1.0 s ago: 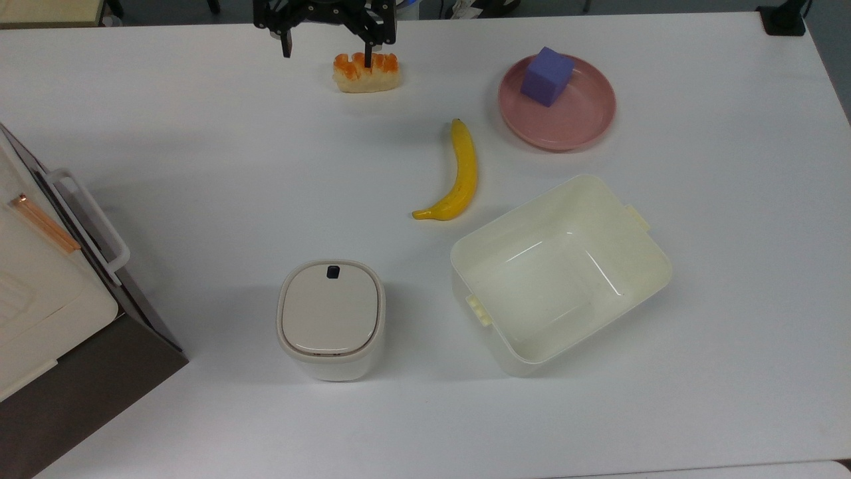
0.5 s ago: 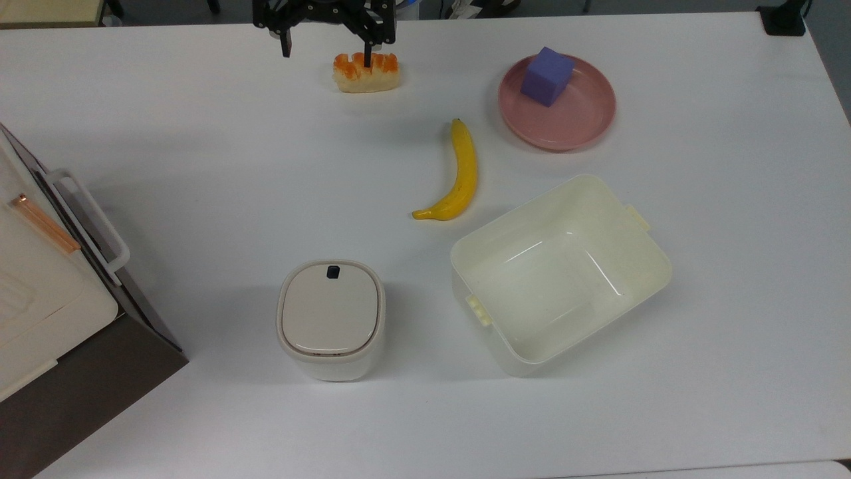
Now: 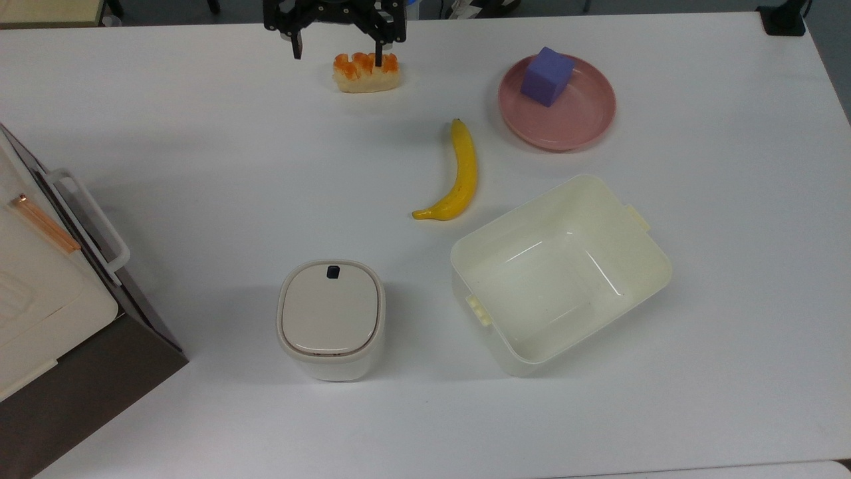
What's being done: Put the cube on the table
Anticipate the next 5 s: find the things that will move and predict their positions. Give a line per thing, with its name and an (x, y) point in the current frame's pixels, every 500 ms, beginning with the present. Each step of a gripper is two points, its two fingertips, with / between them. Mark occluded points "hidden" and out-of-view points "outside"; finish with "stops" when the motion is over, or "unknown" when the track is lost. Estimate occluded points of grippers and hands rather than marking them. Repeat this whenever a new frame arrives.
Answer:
purple cube: (548, 77) (548, 77) (548, 77) (548, 77) (548, 77) (548, 77) (552, 77) (505, 98) (410, 141) (329, 192) (319, 205)
gripper: (302, 53)/(374, 60) (388, 67)/(456, 61) (472, 65)/(528, 48) (505, 64)/(544, 38) (508, 59)/(541, 28) (527, 70)/(559, 43) (541, 80)/(560, 64) (515, 86)/(540, 72) (380, 125)/(414, 120) (298, 138)/(359, 138) (285, 70)/(354, 76)

